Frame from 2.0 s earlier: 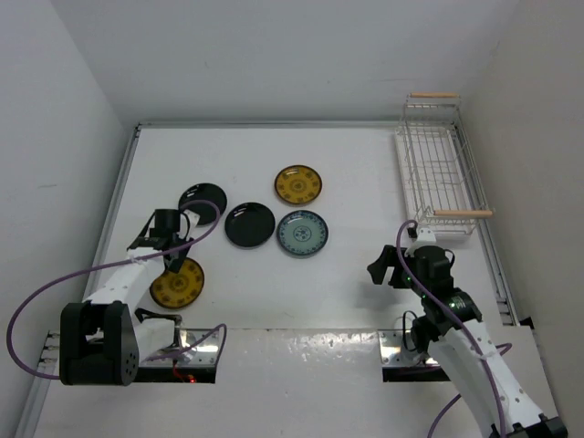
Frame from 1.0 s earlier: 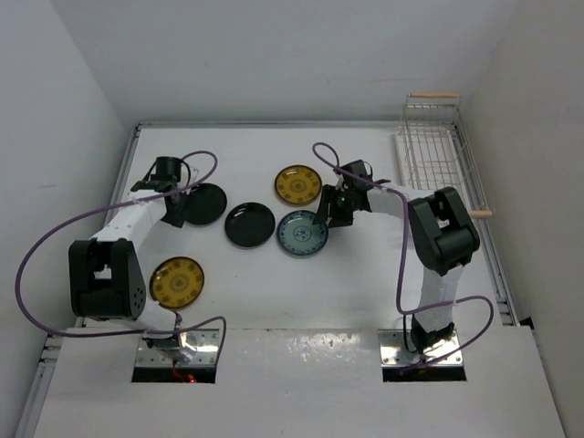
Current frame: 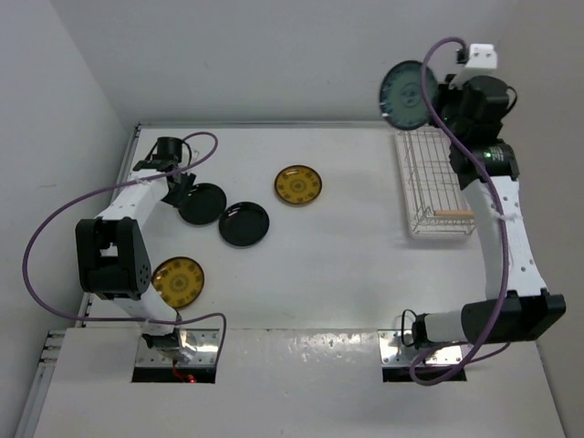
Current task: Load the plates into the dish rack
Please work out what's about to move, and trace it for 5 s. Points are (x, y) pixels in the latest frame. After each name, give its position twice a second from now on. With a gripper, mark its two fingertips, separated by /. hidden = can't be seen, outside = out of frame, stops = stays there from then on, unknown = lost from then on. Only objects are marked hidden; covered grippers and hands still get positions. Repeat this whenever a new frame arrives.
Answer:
blue patterned plate: (409, 95) (460, 167) (456, 178) (450, 185) (453, 188) (460, 192) stops
yellow patterned plate: (177, 282) (177, 282) (177, 282) (177, 282) (177, 282) (177, 282) (177, 282) (184, 279) (208, 254) (248, 223) (269, 206)
robot's left gripper: (155, 197)/(174, 205) (158, 200)/(177, 208) (158, 202)/(176, 209) (157, 202)/(176, 209) (157, 202)/(175, 210) (155, 211)/(175, 220) (149, 263)/(170, 272) (167, 285)/(170, 287) (190, 243)/(190, 243) (232, 204)/(232, 204) (221, 180)/(239, 195)
robot's right gripper: (435, 99)/(436, 99) (482, 160)/(483, 159) (481, 173)/(482, 173) (473, 179)/(473, 178) (471, 185)/(479, 182) (468, 176)/(490, 171) (413, 161)/(441, 151) (396, 182)/(422, 171) (347, 206)/(371, 193) (263, 213)/(279, 202) (285, 193)/(287, 193)

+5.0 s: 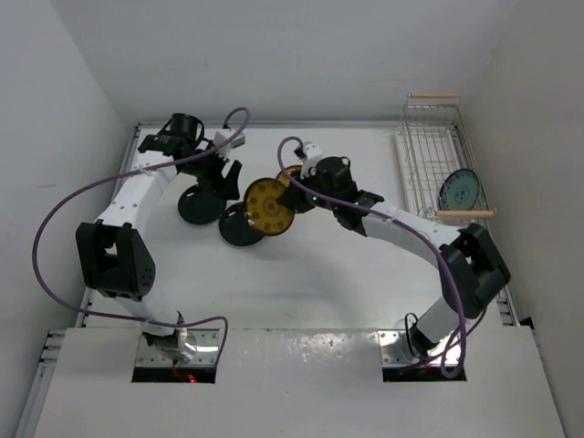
yellow patterned plate: (269, 206) hidden hidden (455, 190) stops
yellow patterned plate: (297, 184) (297, 184) (297, 184) (297, 184) (297, 184) (297, 184) (297, 184) (294, 185) (289, 186) (329, 181) (428, 160)
robot's left gripper: (224, 182)/(240, 197) (173, 177)/(203, 186) (169, 182)/(199, 190) (168, 183)/(198, 190) (168, 183)/(198, 190) (169, 185)/(199, 193) (169, 187)/(198, 195) stops
robot's right gripper: (280, 197)/(282, 197) (436, 125)/(439, 125) (474, 170)/(476, 169) (460, 186)/(462, 186) (451, 192)/(466, 189) (431, 159)/(463, 151) (333, 165)/(354, 167) (311, 186)/(318, 189) (302, 188)/(305, 190) (336, 160)/(336, 160) (480, 122)/(481, 123)

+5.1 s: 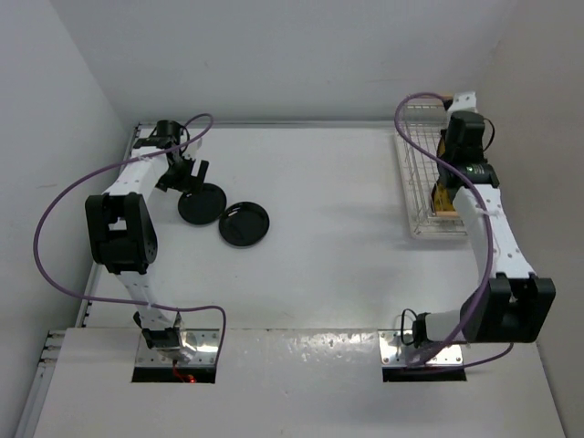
yellow patterned plate: (449, 155) (445, 179) (443, 192) stops
black plate: (244, 224) (244, 224) (244, 224) (244, 224) (243, 224) (245, 221) (304, 166) (433, 159) (433, 188) stops
robot's left gripper: (168, 190)/(197, 197) (168, 190)/(197, 197) (168, 190)/(197, 197) (162, 191)/(191, 197) (130, 209)/(161, 210) (132, 209)/(163, 210) (133, 209)/(164, 210) (138, 207)/(168, 207) (146, 204)/(175, 205) (152, 204)/(179, 205) (176, 202)/(187, 202)
robot's right gripper: (474, 149)/(475, 149) (467, 178)/(468, 178) (449, 183)/(473, 177) (333, 148)/(357, 144) (260, 209)/(275, 210) (263, 224)/(263, 224) (328, 155)/(328, 155) (467, 142)/(467, 142) (454, 182)/(455, 182) (438, 193)/(464, 187) (432, 178)/(460, 171)

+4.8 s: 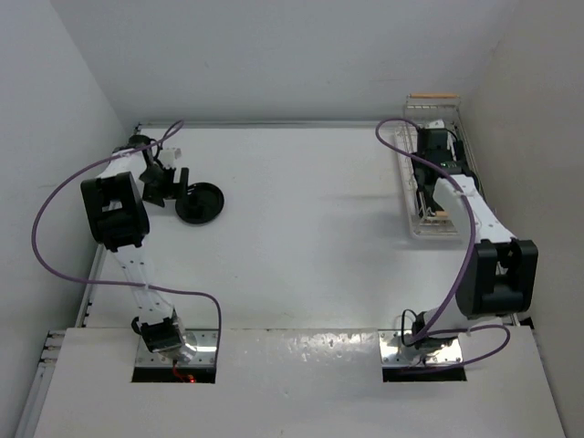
black plate: (200, 203) (216, 212) (264, 195) (268, 190) (354, 155) (416, 181) (427, 190) stops
robot's left gripper: (166, 204)/(190, 204) (199, 206)/(199, 206) (248, 182)/(248, 182) (242, 175)/(252, 180) (187, 168)/(214, 176) (182, 173)/(210, 181) (182, 178)/(209, 185) (180, 179)/(208, 186) (177, 181)/(205, 189) (183, 222)/(208, 240) (191, 239)/(214, 257)
robot's right gripper: (436, 182)/(463, 176) (403, 170)/(432, 162) (279, 195)/(299, 190) (282, 188)/(283, 188) (402, 139)/(404, 139) (447, 180)/(449, 180) (435, 192)/(437, 192) (429, 191)/(445, 188) (436, 178)/(476, 184) (396, 259)/(424, 277) (397, 261)/(425, 279)

